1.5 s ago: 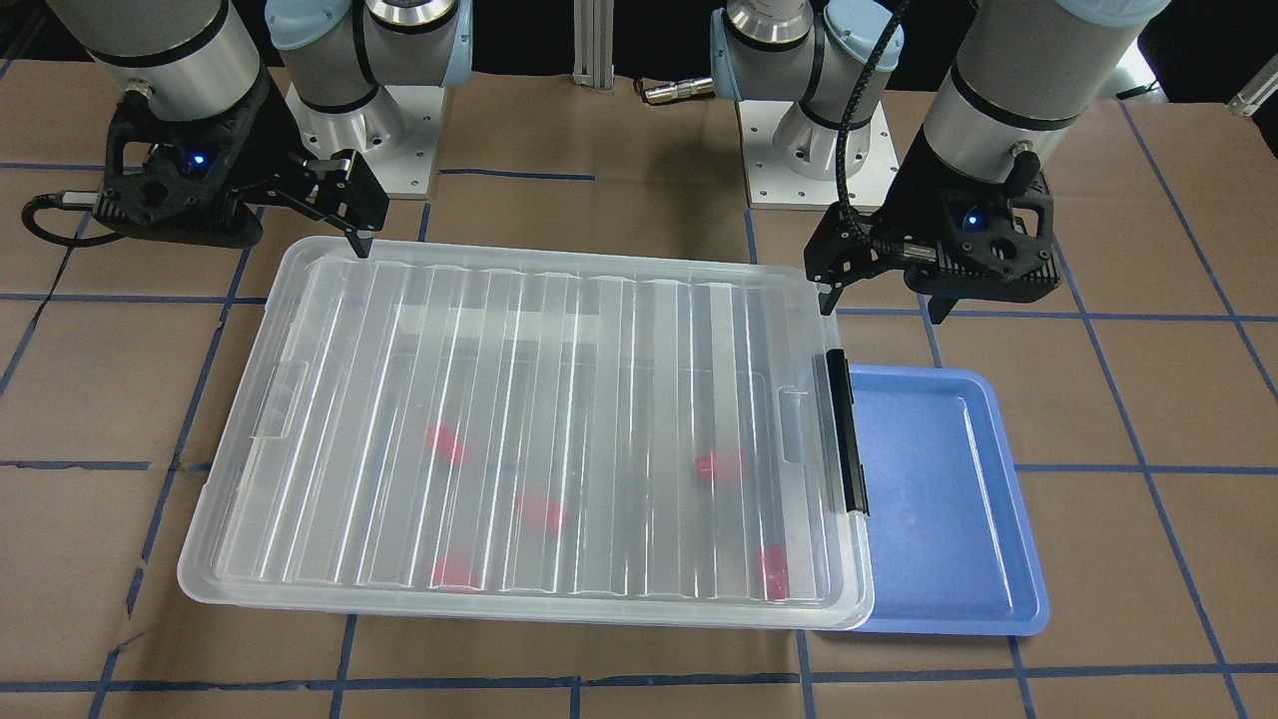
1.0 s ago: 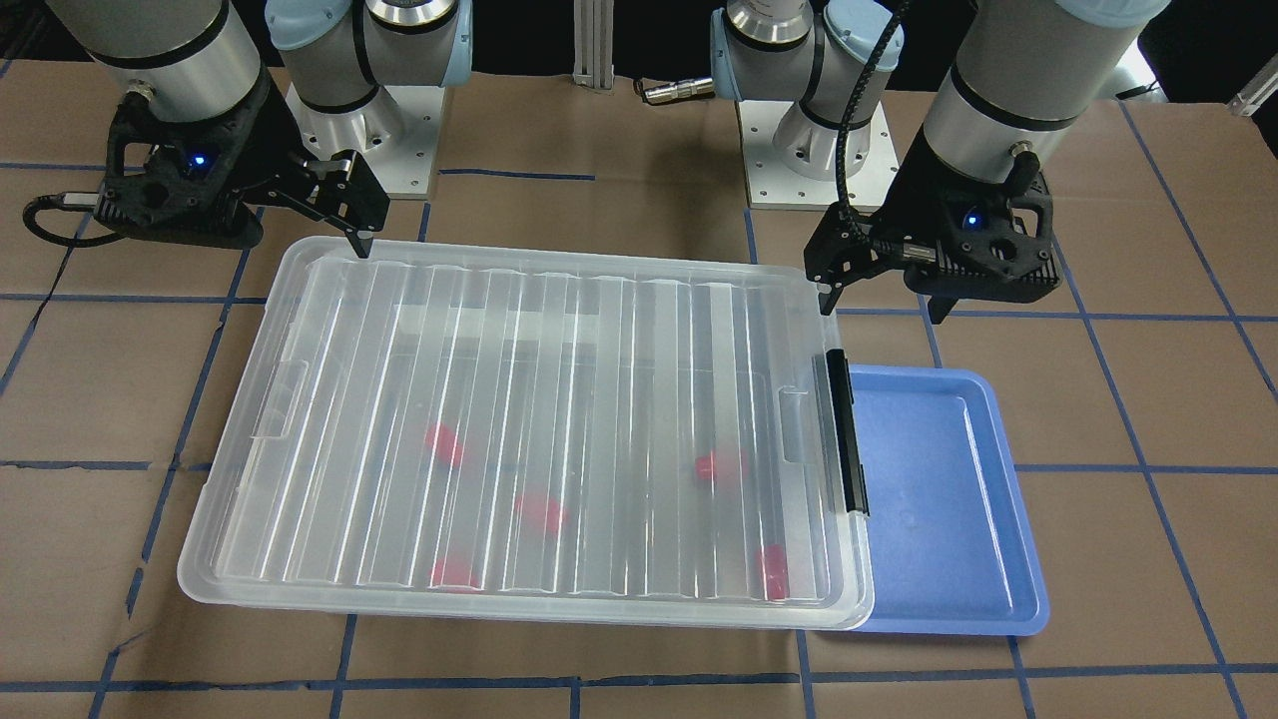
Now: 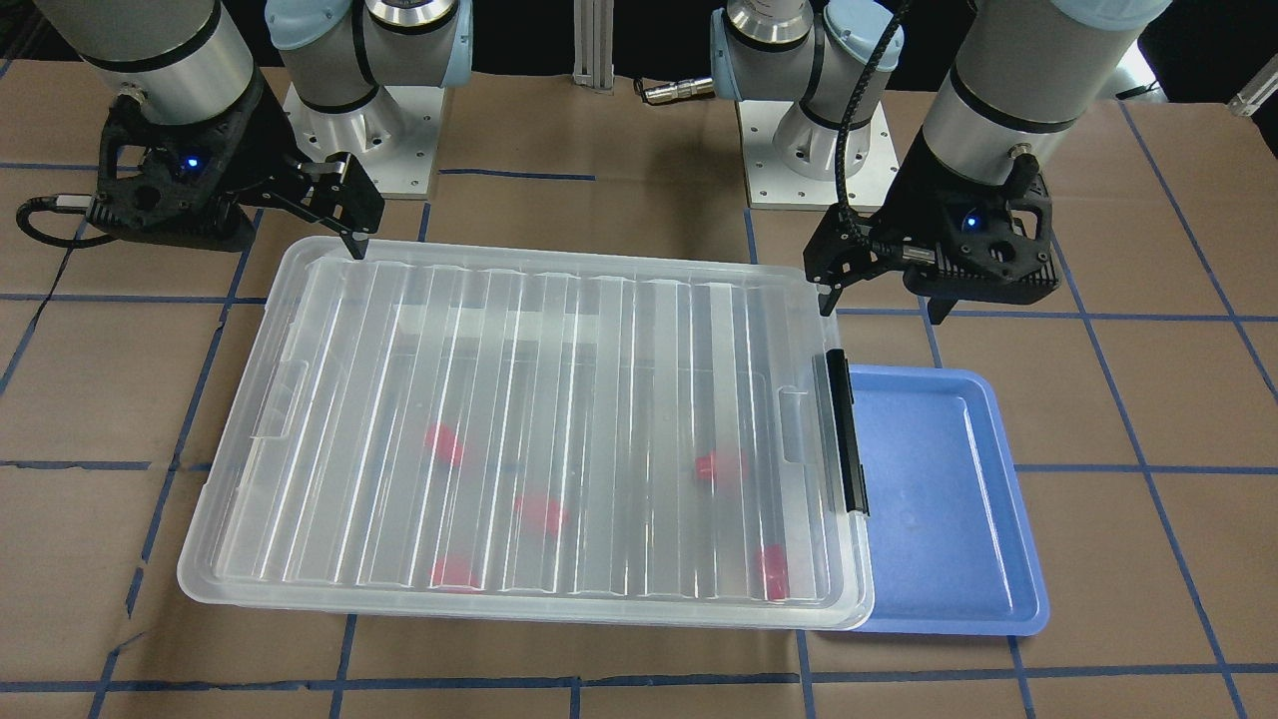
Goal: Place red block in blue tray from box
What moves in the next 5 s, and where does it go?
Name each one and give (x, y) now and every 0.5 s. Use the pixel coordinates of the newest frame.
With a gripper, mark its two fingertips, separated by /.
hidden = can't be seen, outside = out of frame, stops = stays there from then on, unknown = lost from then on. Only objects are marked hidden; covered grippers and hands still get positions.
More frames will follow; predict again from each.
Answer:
robot's right gripper: (359, 249)/(256, 238) (366, 233)/(263, 222) (371, 235)/(270, 226) (372, 237)/(272, 229) (368, 240)/(266, 232) (297, 274)/(191, 271) (248, 312)/(147, 308) (238, 333)/(140, 328) (239, 339)/(142, 334) (253, 347)/(160, 343) (259, 359)/(166, 360)

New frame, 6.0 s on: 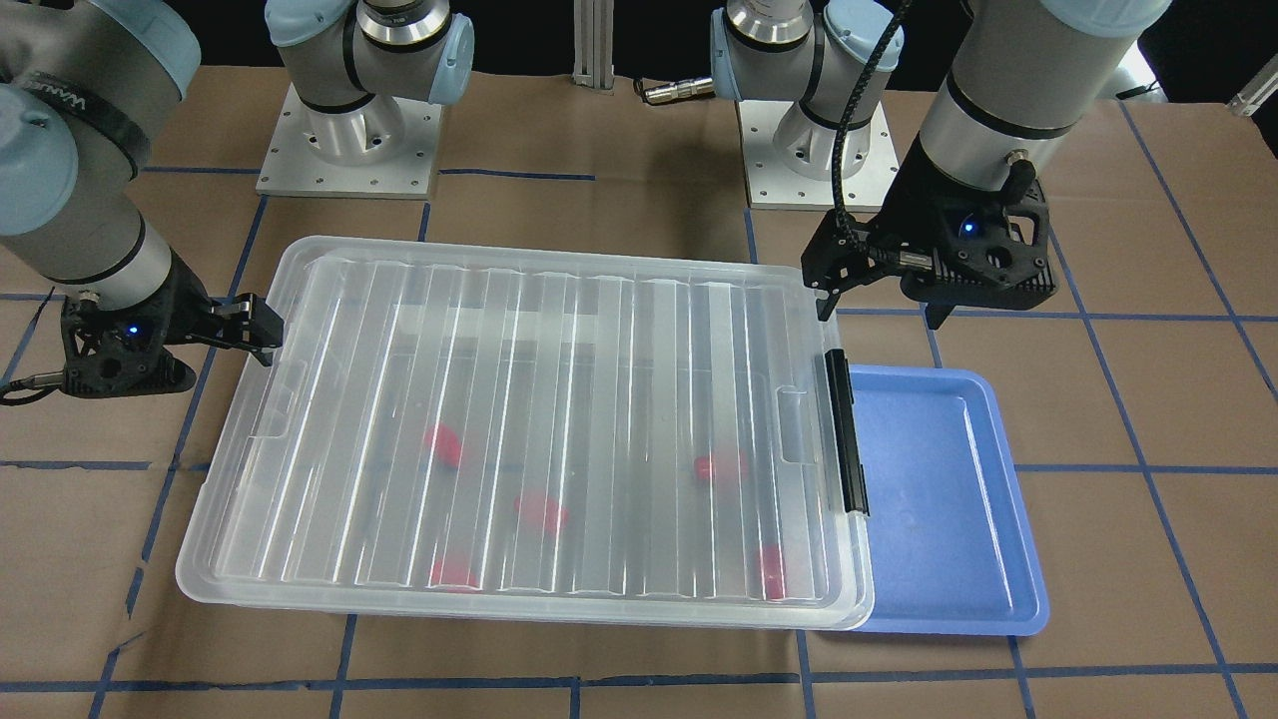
clear plastic box lid: (541, 427) (524, 427) (496, 426) (462, 424) (429, 422) (407, 421) (387, 420) (367, 419) (355, 418) (343, 417) (337, 417)
robot's left gripper: (925, 320)/(825, 313) (924, 321)/(825, 314) (924, 321)/(825, 314) (924, 321)/(825, 313) (924, 321)/(825, 313) (924, 321)/(825, 313) (922, 320)/(823, 312) (920, 325)/(820, 310) (913, 339)/(820, 296) (900, 353)/(830, 285) (883, 370)/(836, 292)
robot's right gripper: (266, 359)/(174, 365) (262, 369)/(169, 377) (222, 382)/(125, 385) (182, 383)/(85, 380) (156, 381)/(60, 376) (122, 377)/(26, 371) (101, 376)/(3, 369) (89, 379)/outside (70, 377)/outside (65, 375)/outside (58, 374)/outside

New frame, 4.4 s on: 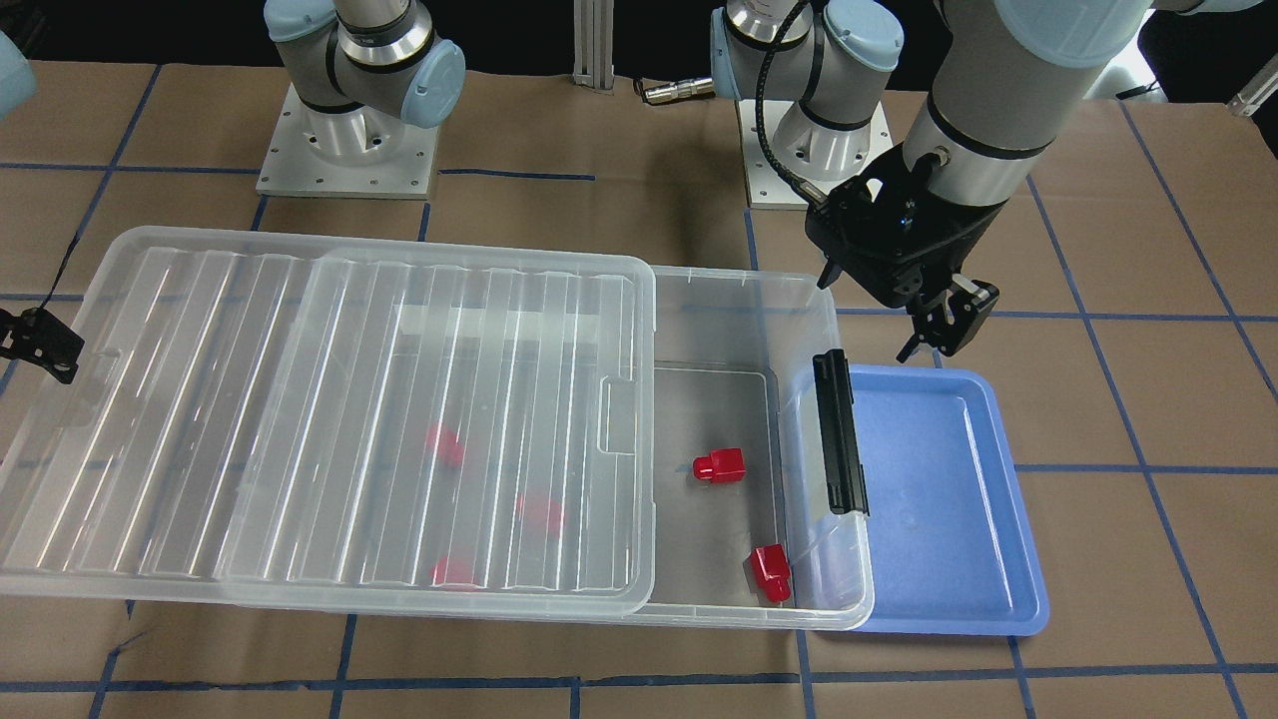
red block: (719, 465) (719, 465) (719, 465) (719, 465) (719, 465) (719, 465) (719, 465) (719, 465) (718, 464) (717, 460) (729, 431)
robot's left gripper: (902, 351)/(829, 286) (886, 368)/(836, 291) (878, 370)/(840, 290) (870, 374)/(836, 294) (848, 376)/(819, 296) (801, 415)/(784, 336) (743, 466)/(736, 391) (729, 481)/(723, 413) (722, 490)/(718, 427) (715, 474)/(715, 447) (720, 460)/(719, 435)
robot's right gripper: (65, 375)/outside (59, 375)/outside (51, 374)/outside (27, 371)/outside (6, 348)/outside (145, 305)/(24, 295) (355, 272)/(244, 263) (367, 268)/(259, 257) (337, 270)/(231, 256) (345, 263)/(239, 251) (349, 263)/(244, 251)

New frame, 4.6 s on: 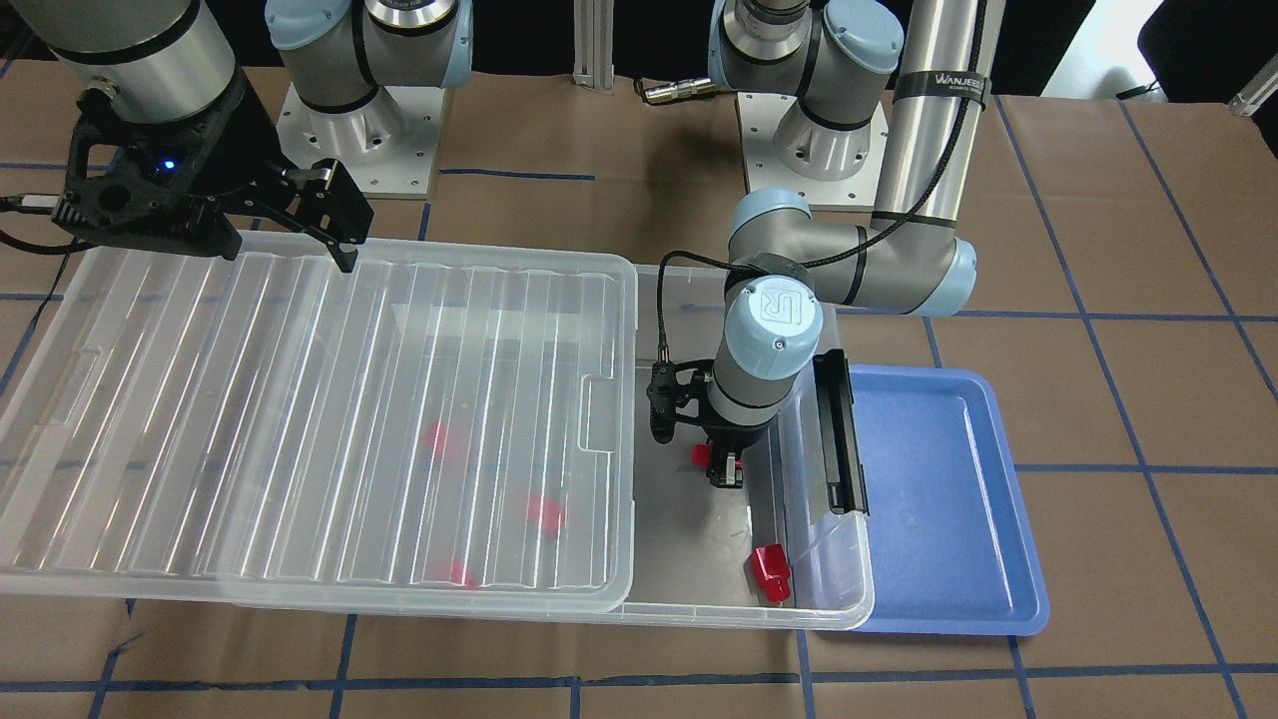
red block: (717, 459) (732, 423) (756, 392) (801, 375) (846, 371) (895, 409) (944, 447) (962, 473) (949, 487) (936, 502) (933, 505)
robot's left gripper: (715, 472)/(714, 448) (725, 449)/(724, 423) (748, 410)/(746, 384) (781, 388)/(776, 362) (862, 386)/(851, 361) (962, 407)/(948, 382) (987, 468)/(975, 442) (955, 498)/(945, 472) (937, 512)/(922, 470) (940, 501)/(915, 439) (927, 434)/(886, 370)
robot's right gripper: (347, 263)/(241, 251) (350, 263)/(244, 251) (350, 263)/(244, 252) (350, 263)/(244, 252) (350, 263)/(244, 252) (350, 263)/(244, 251) (349, 264)/(243, 252) (307, 273)/(198, 264) (90, 289)/outside outside outside

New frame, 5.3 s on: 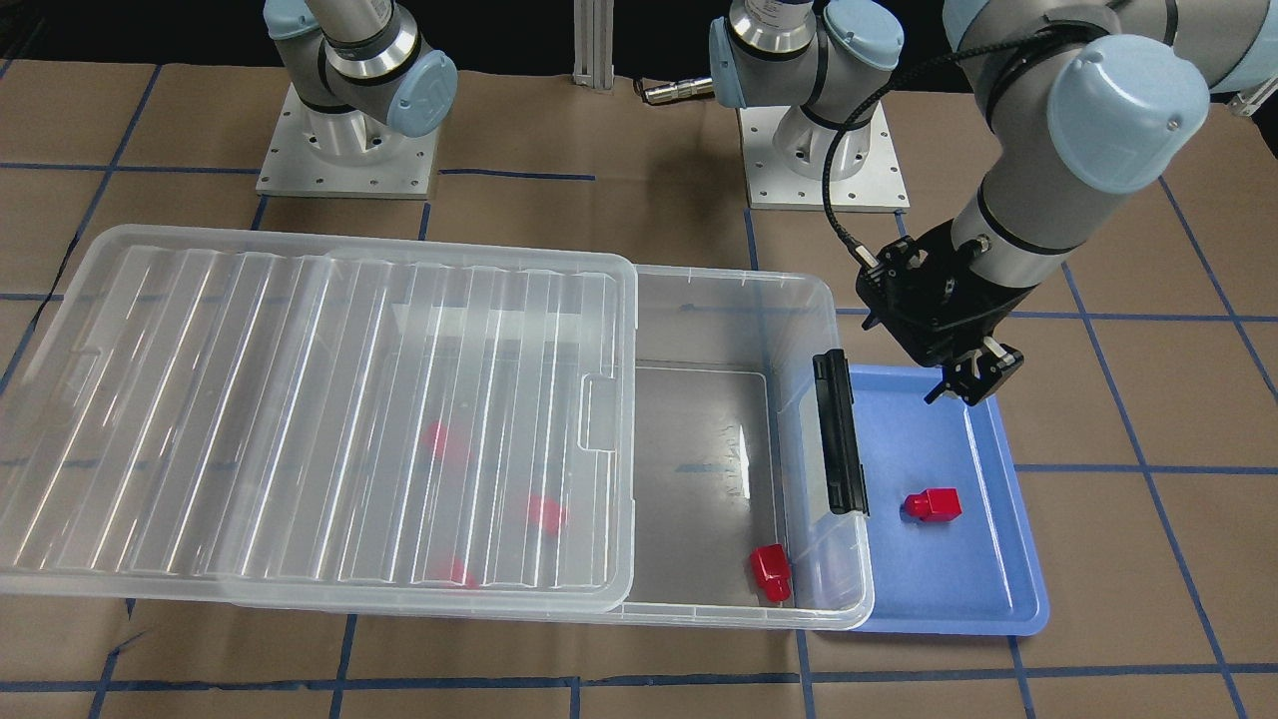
clear plastic box lid: (323, 415) (350, 416) (376, 417) (407, 418) (453, 421) (484, 423) (514, 426) (539, 427) stops
robot's left gripper: (928, 395)/(872, 330) (938, 324)/(850, 270) (940, 297)/(836, 267) (919, 277)/(816, 260) (919, 274)/(816, 258) (920, 276)/(817, 260) (921, 280)/(818, 264) (925, 285)/(821, 270) stops
robot's right gripper: outside (21, 364)/outside (78, 360)/outside (125, 363)/(37, 361) (163, 369)/(72, 372) (205, 375)/(117, 381) (238, 378)/(150, 384) (220, 365)/(122, 370) (311, 288)/(200, 288) (366, 255)/(256, 251) (374, 259)/(267, 254)

